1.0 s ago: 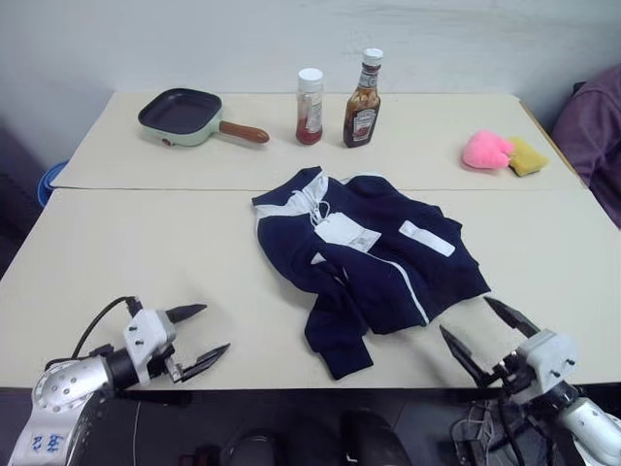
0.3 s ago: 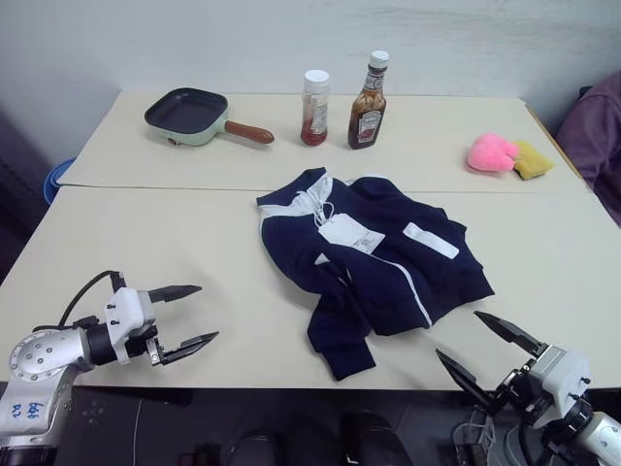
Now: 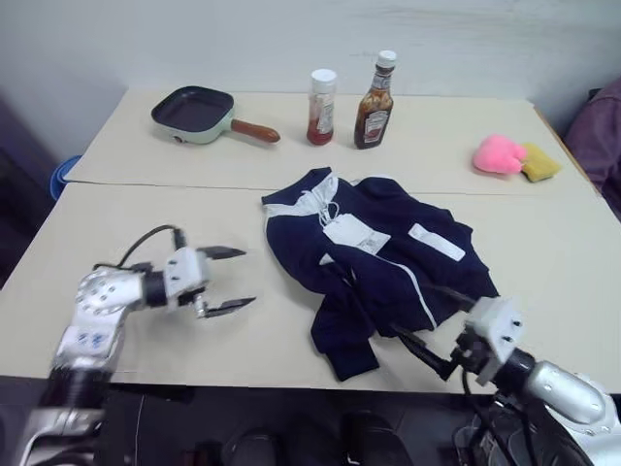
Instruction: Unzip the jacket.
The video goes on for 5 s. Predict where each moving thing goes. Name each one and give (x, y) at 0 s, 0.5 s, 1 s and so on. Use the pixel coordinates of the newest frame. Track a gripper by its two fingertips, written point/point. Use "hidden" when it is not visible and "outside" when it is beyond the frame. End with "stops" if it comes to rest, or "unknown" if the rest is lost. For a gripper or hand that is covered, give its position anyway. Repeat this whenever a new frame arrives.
navy jacket with white zipper: (376, 261) (387, 260) (384, 282) (362, 308) (358, 313) (363, 315) stops
white paper tag: (356, 233) (363, 233) (369, 266) (350, 310) (345, 309) (350, 310) (359, 304) (399, 287) (438, 270) (557, 314) (615, 303)
left gripper: (246, 252)/(256, 298) (325, 236)/(325, 262) (312, 305)/(310, 313) (293, 369)/(289, 380) (266, 319)/(263, 353) (279, 279)/(276, 327) (284, 281)/(281, 328) (289, 279)/(287, 323) (293, 277)/(293, 318) (293, 280)/(293, 320) (290, 282)/(290, 323)
right gripper: (423, 284)/(390, 324) (380, 299)/(369, 313) (456, 311)/(452, 318) (459, 342)/(454, 357) (465, 343)/(447, 394) (389, 294)/(372, 313) (354, 307)/(347, 309) (394, 291)/(390, 293) (434, 274)/(432, 277) (553, 319)/(551, 322) outside

